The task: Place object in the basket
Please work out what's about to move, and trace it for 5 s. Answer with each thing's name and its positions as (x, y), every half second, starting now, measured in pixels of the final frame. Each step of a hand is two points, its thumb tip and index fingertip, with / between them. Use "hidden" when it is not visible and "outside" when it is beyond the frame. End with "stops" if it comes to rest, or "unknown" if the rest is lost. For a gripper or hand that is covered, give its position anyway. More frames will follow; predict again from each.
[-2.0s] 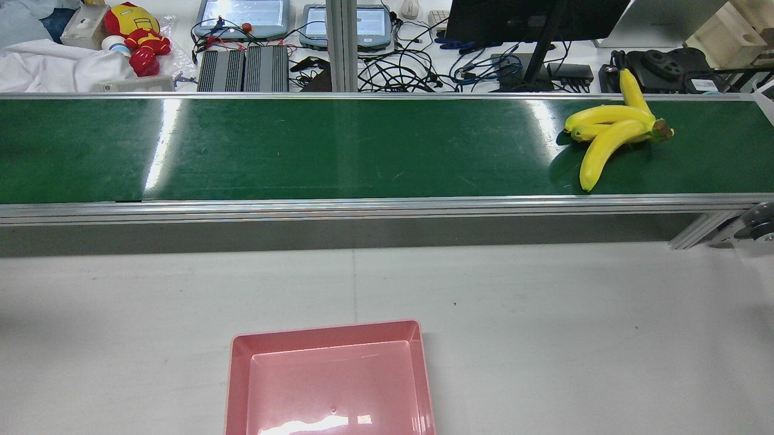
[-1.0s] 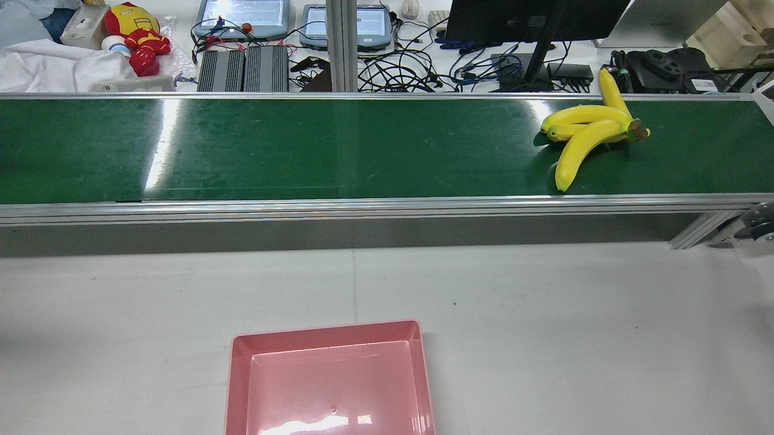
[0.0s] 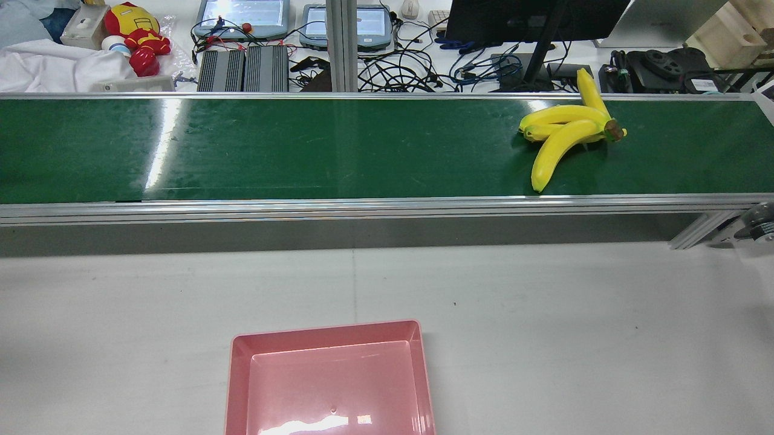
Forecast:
yellow banana bunch: (571, 129) (553, 129) (541, 129) (529, 129) (512, 129) (497, 129) (482, 129) (471, 129) (460, 129) (443, 129) (429, 129)
robot's left hand: outside outside outside outside outside outside (34, 81) stops

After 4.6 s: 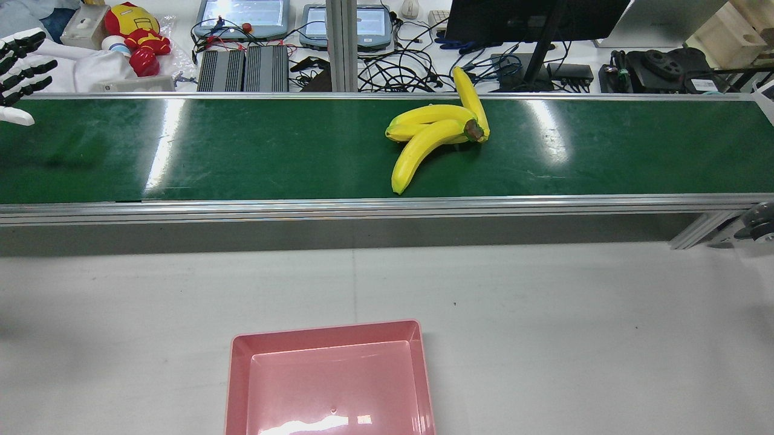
yellow banana bunch: (440, 129) (427, 129) (411, 129) (396, 129) (385, 129) (374, 129) (360, 129) (345, 129) (329, 129) (310, 129) (297, 129)
left robot hand: (33, 121)/(45, 33) (31, 120)/(42, 31) (30, 119)/(39, 29) (28, 118)/(36, 27) (27, 117)/(34, 25) (26, 117)/(33, 25) (25, 117)/(32, 25) (24, 117)/(30, 25) (24, 118)/(29, 25) (27, 119)/(26, 20) (33, 116)/(27, 7)

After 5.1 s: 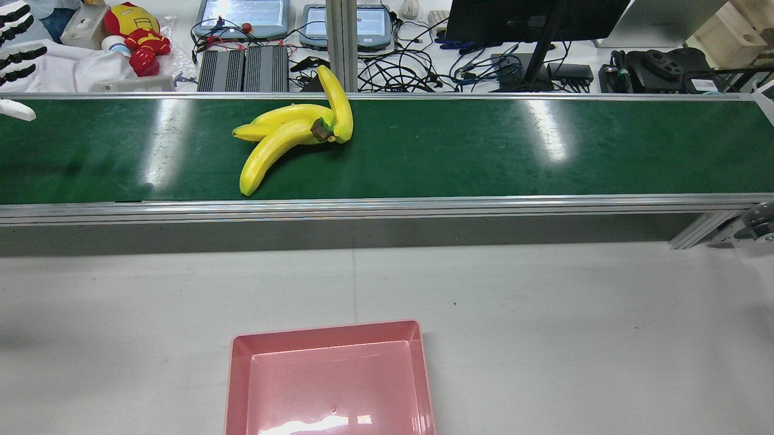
yellow banana bunch: (295, 129) (281, 129) (272, 129) (252, 129) (238, 129) (223, 129) (209, 129) (196, 129) (185, 131) (176, 133) (184, 147)
left robot hand: (34, 116)/(28, 5) (42, 122)/(35, 1) (55, 120)/(49, 0) (117, 138)/(118, 16) (140, 141)/(139, 22) (159, 150)/(157, 38) (178, 159)/(176, 54) (193, 167)/(191, 68) (193, 169)/(192, 75) (181, 162)/(188, 101) (180, 159)/(186, 118)

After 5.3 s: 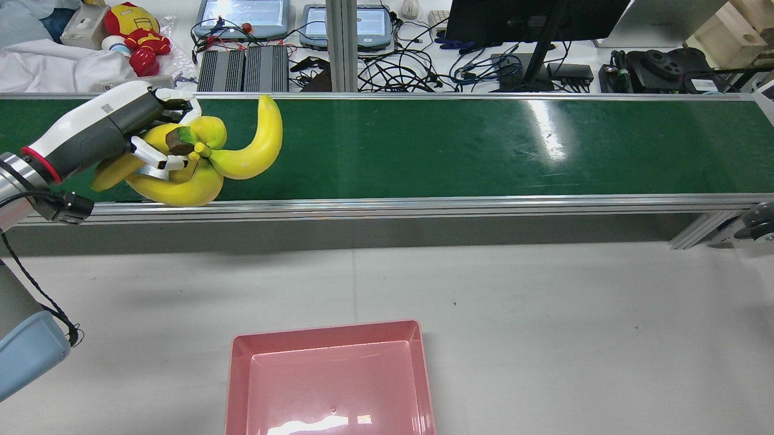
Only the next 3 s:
yellow banana bunch: (195, 160) (212, 199) (253, 262) (297, 343) (323, 391) (335, 406) (346, 422)
left robot hand: (185, 162)/(187, 122) (206, 198)/(212, 156) (245, 264)/(254, 222) (286, 346)/(301, 305) (301, 391)/(330, 340) (297, 398)/(344, 329) (292, 405)/(359, 318)

